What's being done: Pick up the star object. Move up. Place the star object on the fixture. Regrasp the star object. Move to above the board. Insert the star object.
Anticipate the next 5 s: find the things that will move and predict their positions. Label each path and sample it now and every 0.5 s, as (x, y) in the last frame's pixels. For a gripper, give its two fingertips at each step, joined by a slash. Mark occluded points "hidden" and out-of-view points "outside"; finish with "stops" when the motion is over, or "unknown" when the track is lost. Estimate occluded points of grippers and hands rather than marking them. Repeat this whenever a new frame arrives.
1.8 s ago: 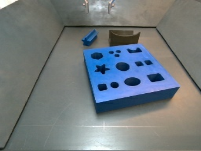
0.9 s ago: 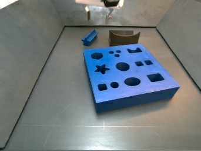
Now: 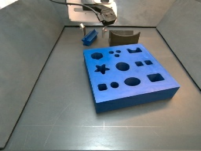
blue star-shaped peg: (90, 37) (92, 38) (93, 38) (93, 38) (94, 37) (94, 33) (95, 23) (94, 10) (94, 4) (102, 18) (109, 28)
gripper: (103, 37)/(86, 36) (98, 40)/(91, 39) (98, 40)/(91, 39) (99, 39)/(91, 39) (100, 39)/(92, 39) (100, 35)/(93, 35) (101, 25)/(92, 25) (101, 12)/(92, 12) (101, 5)/(92, 5) (108, 20)/(99, 20) (112, 31)/(104, 32)

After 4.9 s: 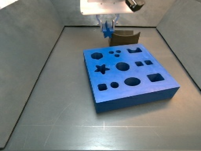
blue star-shaped peg: (108, 30) (113, 19) (118, 8) (122, 1) (124, 8) (124, 22) (124, 30) stops
gripper: (112, 31)/(104, 31) (112, 31)/(104, 32) (119, 15)/(110, 15) (127, 3)/(118, 3) (129, 12)/(120, 12) (128, 28)/(120, 28) (128, 33)/(120, 33) (134, 30)/(116, 29) (137, 16)/(118, 15) (140, 8)/(119, 6) (144, 2)/outside

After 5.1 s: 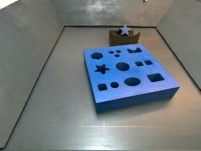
blue star-shaped peg: (123, 32) (123, 32) (123, 32) (123, 32) (123, 32) (123, 32) (123, 32) (123, 32) (123, 32) (124, 30) (132, 16)
gripper: (144, 2)/outside (143, 2)/outside (142, 1)/outside outside outside outside (135, 14)/(115, 13) (133, 26)/(114, 26) (133, 31)/(114, 31) (128, 31)/(120, 31) (137, 16)/(128, 16)

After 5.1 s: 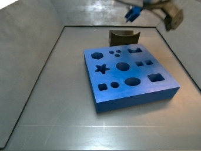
blue star-shaped peg: (134, 13) (140, 2) hidden hidden hidden (103, 0) (100, 0) (106, 8) (116, 27) (117, 40) (103, 51)
gripper: (138, 13)/(129, 13) outside outside outside outside outside outside outside (126, 20)/(111, 18) (127, 31)/(112, 29) (110, 46)/(97, 44)

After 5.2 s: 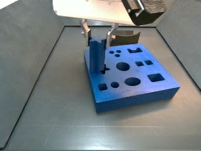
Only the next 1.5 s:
blue star-shaped peg: (97, 55) (102, 55) (103, 56) (103, 57)
gripper: (106, 48)/(92, 46) (112, 47)/(99, 45) (112, 48)/(98, 46) (112, 50)/(99, 47)

